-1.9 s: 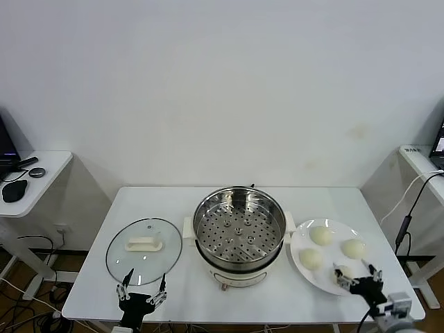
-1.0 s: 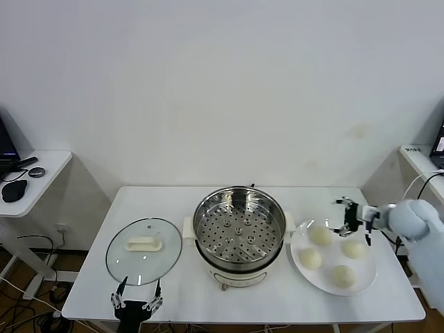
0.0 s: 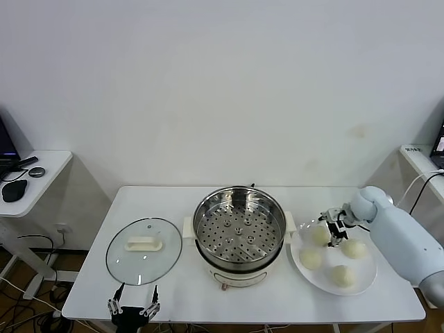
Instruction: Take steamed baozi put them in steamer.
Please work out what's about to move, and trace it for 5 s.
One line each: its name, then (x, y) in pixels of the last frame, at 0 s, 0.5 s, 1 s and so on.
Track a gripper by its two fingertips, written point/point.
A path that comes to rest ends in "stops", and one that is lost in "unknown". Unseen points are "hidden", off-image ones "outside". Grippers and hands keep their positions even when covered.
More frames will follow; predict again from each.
white steamed baozi: (321, 235) (321, 233) (307, 205) (267, 181) (243, 183) (239, 196) (235, 206) stops
robot's left gripper: (124, 282)/(155, 285) (124, 282)/(155, 284) (126, 277)/(157, 280) (124, 273)/(156, 275) (123, 274)/(155, 276) (122, 275)/(154, 276) (124, 276)/(155, 277) (125, 277)/(156, 278) (127, 274)/(158, 276) (124, 276)/(156, 278) (126, 280)/(157, 281)
robot's right gripper: (317, 225)/(324, 247) (319, 228)/(323, 243) (310, 202)/(313, 217) (251, 167)/(262, 181) (228, 183)/(245, 189) (224, 199)/(242, 203) (224, 206)/(247, 211) (223, 190)/(247, 203) (279, 169)/(292, 193) (317, 210)/(324, 235) (314, 240)/(320, 264)

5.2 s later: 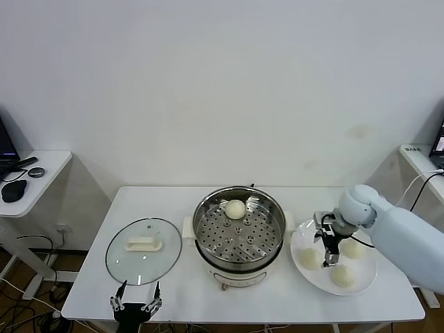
white steamed baozi: (311, 259) (311, 259) (311, 259) (312, 255) (304, 220) (269, 201) (237, 213) (226, 222) (216, 231) stops
robot's left gripper: (126, 280)/(157, 281) (127, 280)/(157, 281) (127, 280)/(157, 281) (128, 279)/(159, 280) (129, 271)/(160, 273) (128, 266)/(159, 268) (128, 265)/(160, 266) (129, 264)/(160, 265) (131, 264)/(162, 265) (127, 266)/(159, 267) (126, 274)/(158, 275)
robot's right gripper: (314, 245)/(319, 270) (307, 248)/(311, 271) (307, 250)/(311, 272) (312, 250)/(314, 263) (306, 210)/(308, 222) (260, 196)/(262, 208) (223, 217)/(225, 229) (215, 223)/(217, 240) (221, 206)/(224, 230) (290, 187)/(295, 212) (326, 229)/(336, 254)

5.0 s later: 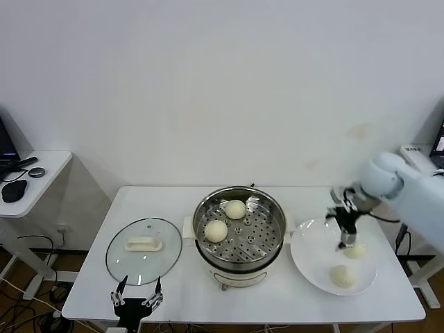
white steamed baozi: (343, 276) (343, 276) (343, 276) (343, 276) (343, 276) (338, 259) (312, 218) (277, 201) (259, 226) (241, 250) (241, 251)
robot's left gripper: (126, 274)/(158, 275) (126, 279)/(157, 280) (127, 281)/(158, 282) (129, 280)/(159, 281) (130, 280)/(160, 281) (131, 278)/(161, 280) (129, 271)/(160, 272) (127, 271)/(158, 271) (126, 267)/(158, 268) stops
robot's right gripper: (326, 229)/(336, 254) (336, 250)/(347, 275) (338, 261)/(350, 285) (339, 266)/(351, 290) (340, 269)/(348, 287) (340, 261)/(345, 273) (309, 205)/(315, 216) (266, 191)/(277, 199) (243, 230)/(257, 232) (234, 253)/(248, 252) (230, 246)/(256, 248)

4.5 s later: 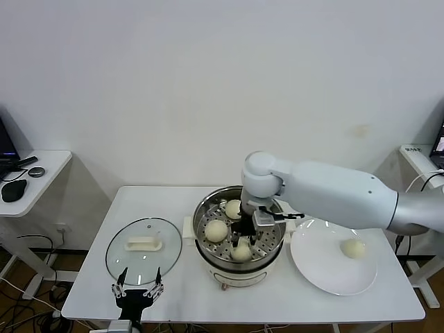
white steamed baozi: (354, 248) (354, 248) (354, 248) (354, 248) (354, 248) (354, 248) (354, 248) (354, 248) (342, 228) (304, 206) (271, 206)
robot's left gripper: (126, 267)/(158, 267) (128, 266)/(159, 266) (132, 266)/(162, 266) (133, 269)/(163, 269) (132, 275)/(162, 275) (132, 278)/(162, 278) (133, 278)/(162, 279) (133, 278)/(162, 279) (134, 273)/(163, 274) (130, 265)/(160, 266) (128, 261)/(158, 261)
robot's right gripper: (234, 253)/(248, 252) (230, 246)/(256, 248) (264, 186)/(284, 208) (335, 196)/(343, 221) (359, 227)/(366, 250) (352, 235)/(358, 258) (349, 238)/(354, 261) (351, 241)/(355, 259) (349, 230)/(351, 242) (300, 191)/(302, 203) (267, 200)/(269, 213)

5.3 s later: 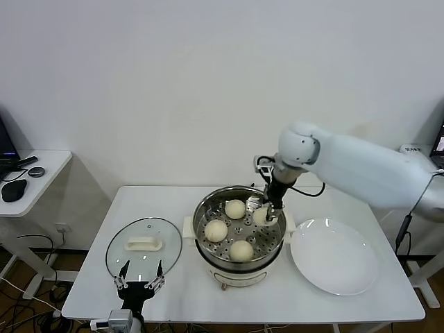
robot's left gripper: (128, 260)/(159, 260) (129, 260)/(159, 260) (128, 260)/(158, 260) (122, 260)/(154, 258) (112, 253)/(145, 252) (98, 234)/(129, 242) (123, 225)/(131, 241) (132, 230)/(135, 246) (134, 229)/(136, 245) (136, 225)/(139, 241) (134, 220)/(138, 236)
robot's right gripper: (264, 212)/(265, 225) (258, 218)/(260, 230) (259, 207)/(260, 229) (267, 165)/(262, 188) (313, 132)/(291, 146) (348, 186)/(324, 186) (359, 214)/(333, 211) (362, 222)/(336, 217) (367, 226)/(341, 221) (369, 228)/(343, 223) (368, 231)/(342, 225)

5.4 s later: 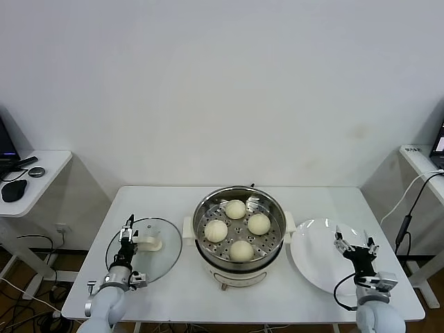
glass lid with cream handle: (144, 251) (137, 249) (131, 247) (130, 241) (139, 229) (186, 217) (225, 216) (246, 220) (243, 221) (241, 223) (239, 224)
robot's left gripper: (134, 215)/(138, 230) (133, 222)/(136, 231) (126, 227)/(127, 229) (108, 215)/(109, 217) (110, 202)/(112, 205) (161, 187)/(162, 189) (225, 183)/(226, 186) (234, 188)/(234, 191) (234, 189)/(234, 192) (232, 192)/(232, 194) (231, 193)/(231, 195)
robot's right gripper: (367, 233)/(341, 227) (365, 234)/(339, 228) (361, 234)/(336, 229) (360, 233)/(334, 228) (359, 235)/(333, 230) (360, 238)/(334, 232) (358, 239)/(332, 234) (357, 240)/(331, 234) stops

